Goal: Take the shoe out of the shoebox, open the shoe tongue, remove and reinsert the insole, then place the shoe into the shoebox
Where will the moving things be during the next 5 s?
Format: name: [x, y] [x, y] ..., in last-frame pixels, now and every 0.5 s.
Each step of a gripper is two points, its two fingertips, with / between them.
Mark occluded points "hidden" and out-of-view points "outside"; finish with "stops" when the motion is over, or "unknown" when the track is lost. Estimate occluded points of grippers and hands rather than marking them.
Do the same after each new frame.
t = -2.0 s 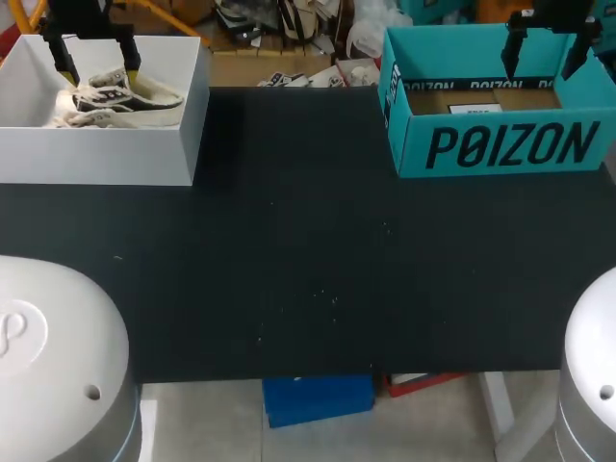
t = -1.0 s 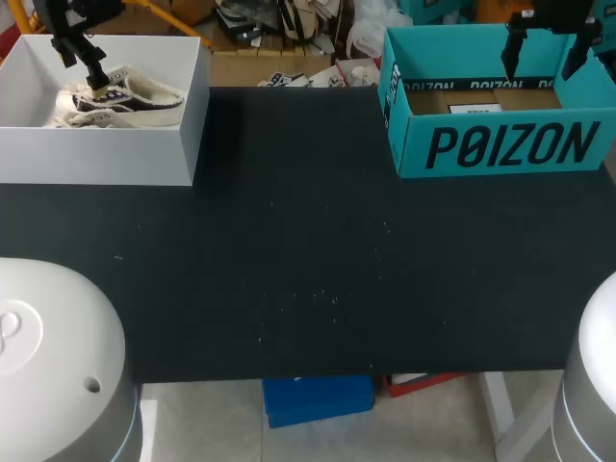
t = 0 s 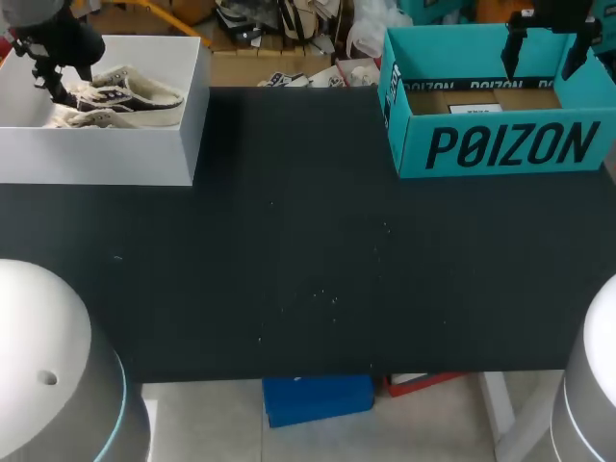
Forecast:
black and white canvas shoe: [109, 134] [109, 134] [109, 134] [105, 125] [95, 103] [114, 71] [153, 73] [212, 131] [270, 189] [294, 226] [294, 230]
robot's left gripper: [88, 82]/[75, 106] [101, 92]/[91, 113] [112, 113]/[105, 127] [115, 129]/[114, 131] [104, 100]/[103, 101] [102, 41]/[102, 42] [189, 41]/[188, 42] [269, 115]/[269, 116] [299, 177]/[299, 178] [302, 216]/[302, 218] [305, 174]/[301, 202]

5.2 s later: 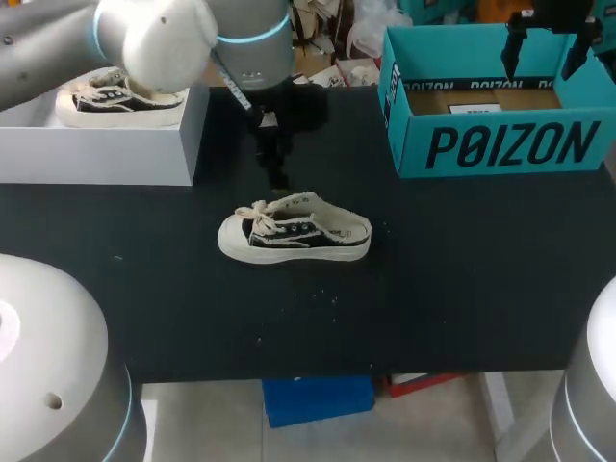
robot's left gripper: [289, 157]/[285, 194] [241, 156]/[230, 197] [233, 157]/[223, 200] stops
robot's right gripper: [511, 79]/[560, 78] [511, 79]/[560, 78] [511, 79]/[560, 78] [505, 106]/[546, 91] [498, 144]/[517, 117] [492, 175]/[488, 135] [483, 190]/[472, 147] [431, 213]/[422, 167] [417, 215]/[410, 170] [391, 233]/[387, 191] [368, 244]/[366, 203]

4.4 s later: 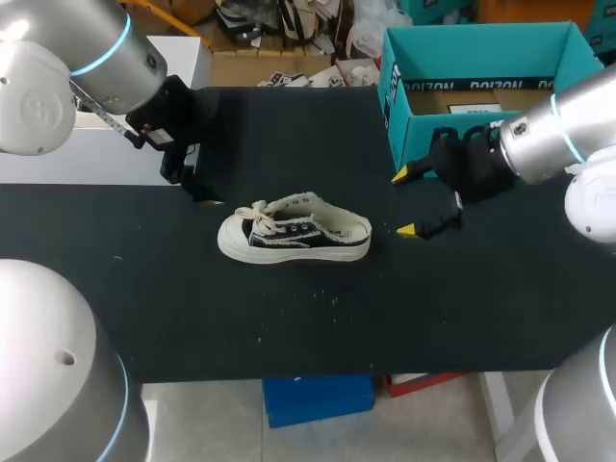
robot's left gripper: [232, 157]/[221, 201] [232, 157]/[221, 201] [232, 157]/[221, 201] [232, 157]/[221, 201] [232, 157]/[221, 201] [232, 157]/[221, 201] [241, 165]/[240, 207] [245, 169]/[258, 204] [249, 178]/[278, 204] [244, 181]/[289, 195] [269, 187]/[319, 196]
robot's right gripper: [397, 232]/[392, 189] [371, 242]/[369, 201] [358, 246]/[357, 207] [351, 247]/[351, 210] [344, 254]/[345, 217] [336, 257]/[337, 225] stops

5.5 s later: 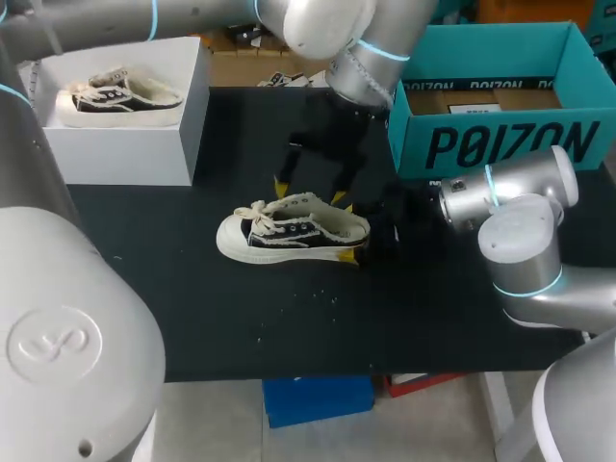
robot's left gripper: [280, 195]/[324, 201] [285, 190]/[326, 199] [291, 205]/[332, 214] [284, 208]/[326, 214] [277, 215]/[314, 225] [290, 222]/[296, 224] [291, 218]/[292, 218] [280, 206]/[281, 206] [265, 200]/[266, 200] [249, 203]/[250, 203] [235, 218]/[237, 218]

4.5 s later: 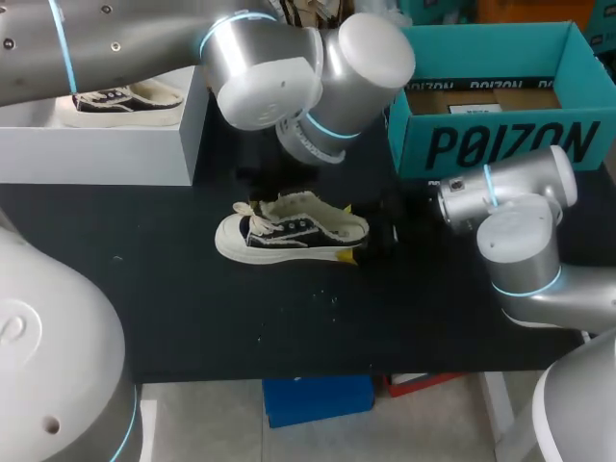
robot's left gripper: [250, 203]/[251, 203] [236, 218]/[237, 218] [210, 225]/[240, 226] [192, 234]/[236, 233] [199, 225]/[245, 224] [238, 191]/[285, 202] [290, 185]/[298, 190] [293, 197]/[293, 197] [289, 199]/[289, 199] [296, 193]/[296, 193] [299, 195]/[299, 195]

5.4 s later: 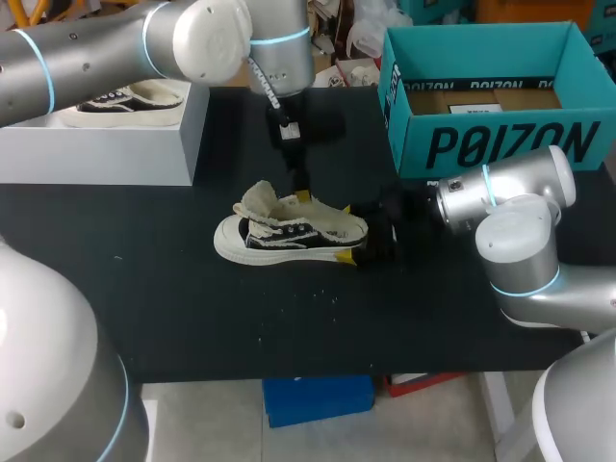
robot's left gripper: [307, 204]/[307, 204] [315, 219]/[315, 219] [317, 235]/[317, 235] [317, 246]/[317, 246] [317, 251]/[317, 251] [316, 247]/[318, 254] [312, 244]/[315, 254] [298, 239]/[301, 252] [295, 229]/[298, 246] stops

